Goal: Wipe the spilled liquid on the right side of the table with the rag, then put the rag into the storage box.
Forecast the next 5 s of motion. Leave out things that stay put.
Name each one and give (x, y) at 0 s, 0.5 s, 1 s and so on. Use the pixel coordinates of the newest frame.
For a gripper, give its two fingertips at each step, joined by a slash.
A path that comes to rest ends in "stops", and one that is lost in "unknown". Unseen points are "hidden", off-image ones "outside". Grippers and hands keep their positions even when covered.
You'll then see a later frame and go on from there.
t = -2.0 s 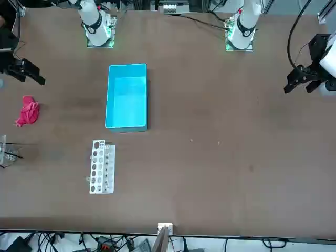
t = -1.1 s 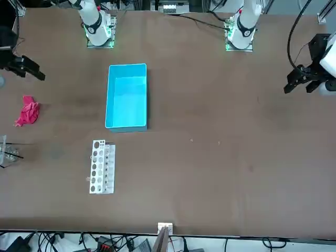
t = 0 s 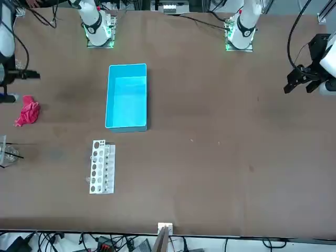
pink rag: (28, 112) (28, 112) (28, 112) (28, 112) (28, 112) (28, 112) (28, 112) (33, 114) (50, 120) (68, 126) (80, 129)
left gripper: (40, 77)/(38, 75) (35, 94)/(33, 89) (37, 99)/(37, 93) (38, 102)/(38, 96) (39, 105)/(38, 99) (37, 105)/(37, 100) (34, 102)/(33, 99) (36, 103)/(36, 100) (58, 112)/(58, 110) (80, 122)/(80, 120) (91, 121)/(91, 119)

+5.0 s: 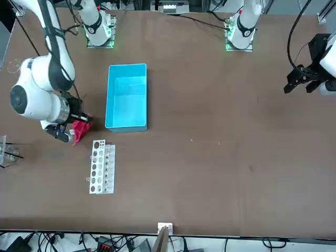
pink rag: (80, 129) (86, 125) (83, 123) (68, 127) (51, 127) (35, 123) (31, 122) (39, 123) (48, 124) (63, 126) (78, 128)
left gripper: (91, 121)/(91, 119) (84, 115)/(85, 113) (66, 122)/(66, 120) (46, 126)/(46, 124) (24, 124)/(25, 122) (7, 115)/(7, 113) outside outside (71, 130)/(71, 128) (84, 130)/(84, 127) (96, 130)/(96, 127)

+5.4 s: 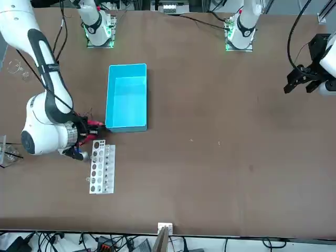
pink rag: (89, 129) (87, 129) (81, 129) (68, 127) (53, 125) (36, 121) (29, 119) (30, 119) (39, 118) (55, 110) (60, 103)
left gripper: (105, 130)/(105, 127) (91, 126)/(91, 124) (68, 127)/(68, 124) (44, 124)/(44, 121) (23, 119)/(24, 117) (7, 112)/(8, 110) outside (8, 109)/(8, 107) (21, 105)/(21, 103) (28, 92)/(29, 90) (26, 83)/(26, 80)

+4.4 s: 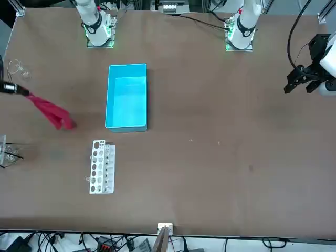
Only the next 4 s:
pink rag: (54, 112) (59, 105) (43, 100) (70, 100) (99, 98) (111, 93) (121, 84) (133, 98) (132, 98)
left gripper: (29, 94)/(29, 92) (26, 85)/(27, 83) (25, 80)/(25, 78) (49, 78)/(50, 75) (83, 72)/(83, 69) (100, 65)/(101, 62) (111, 61)/(111, 58) (115, 63)/(114, 58) (96, 74)/(93, 68)

